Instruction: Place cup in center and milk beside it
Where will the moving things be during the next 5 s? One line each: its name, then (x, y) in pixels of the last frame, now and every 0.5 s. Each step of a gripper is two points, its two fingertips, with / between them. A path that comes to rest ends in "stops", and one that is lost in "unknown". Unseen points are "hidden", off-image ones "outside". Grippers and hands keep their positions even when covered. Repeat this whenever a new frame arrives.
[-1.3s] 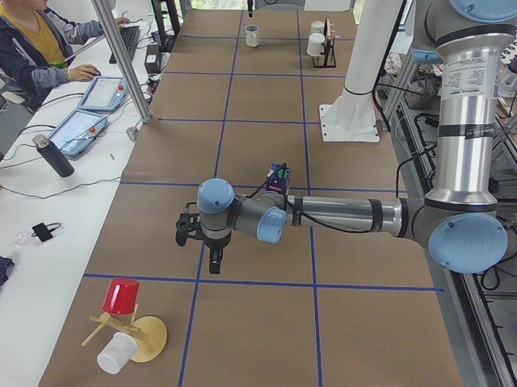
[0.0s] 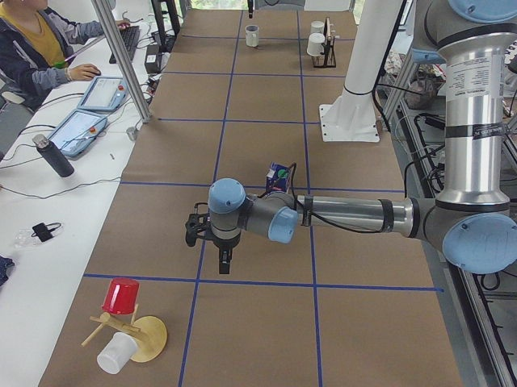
white mug: (252, 35) (252, 36) (252, 36) (252, 36) (252, 36) (252, 37) (250, 44) (248, 50) (246, 57) (249, 76) (251, 95)
robot's left gripper: (225, 269)/(227, 243) (222, 269)/(225, 242) (217, 265)/(222, 239) (216, 263)/(221, 237) (215, 259)/(219, 233) (214, 256)/(218, 230) (213, 255)/(218, 229) (210, 251)/(216, 226) (207, 247)/(214, 221) stops
robot's right gripper: (251, 18)/(251, 11) (251, 20)/(250, 13) (251, 23)/(250, 16) (253, 26)/(252, 19) (253, 29)/(252, 22) (253, 32)/(253, 27) (251, 30)/(251, 30) (245, 29)/(245, 29) (246, 58)/(246, 58) (254, 85)/(253, 84) (252, 98)/(251, 98)

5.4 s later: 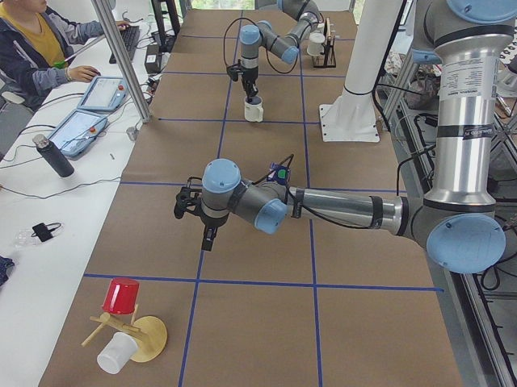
robot's left gripper: (207, 246)/(214, 220) (207, 246)/(214, 221) (207, 246)/(214, 220) (207, 245)/(213, 219) (207, 239)/(212, 213) (227, 197)/(231, 173) (256, 185)/(258, 163) (266, 177)/(268, 156) (266, 181)/(270, 162) (270, 179)/(275, 160) (271, 180)/(276, 162)
robot's right gripper: (248, 102)/(248, 102) (247, 103)/(246, 103) (244, 106)/(244, 106) (244, 108)/(242, 105) (242, 102)/(236, 94) (239, 81)/(234, 73) (242, 66)/(238, 58) (243, 64)/(240, 56) (247, 58)/(244, 49) (249, 56)/(246, 47) (250, 55)/(247, 46)

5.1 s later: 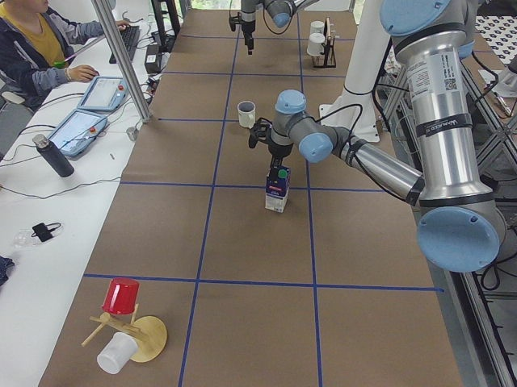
blue and white milk carton: (277, 188) (277, 188) (277, 188) (277, 189) (276, 189) (275, 180) (260, 159) (236, 130) (227, 117) stops
robot's left gripper: (272, 181)/(276, 162) (272, 185)/(276, 167) (271, 187)/(275, 169) (270, 188)/(274, 171) (271, 187)/(274, 174) (266, 172)/(269, 159) (241, 136)/(243, 125) (224, 116)/(225, 106) (217, 109)/(218, 100) (220, 110)/(221, 101) (221, 109)/(222, 100)
robot's right gripper: (250, 54)/(247, 46) (250, 51)/(247, 42) (250, 48)/(248, 39) (250, 47)/(248, 39) (250, 48)/(248, 39) (249, 39)/(248, 31) (254, 22)/(253, 15) stops

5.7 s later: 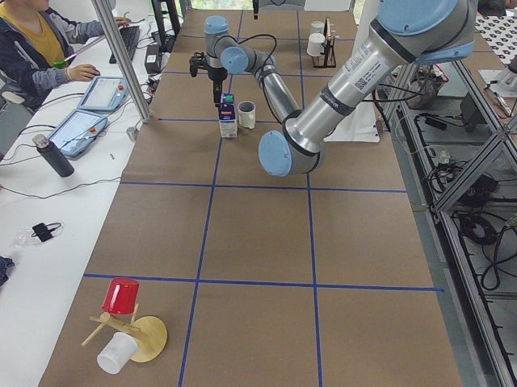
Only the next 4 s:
robot's left gripper: (218, 106)/(220, 92) (205, 138)/(210, 121) (199, 199)/(209, 178) (219, 246)/(224, 219) (220, 248)/(226, 221) (223, 245)/(229, 218) (221, 245)/(226, 218) (218, 247)/(223, 220) (213, 244)/(219, 217)

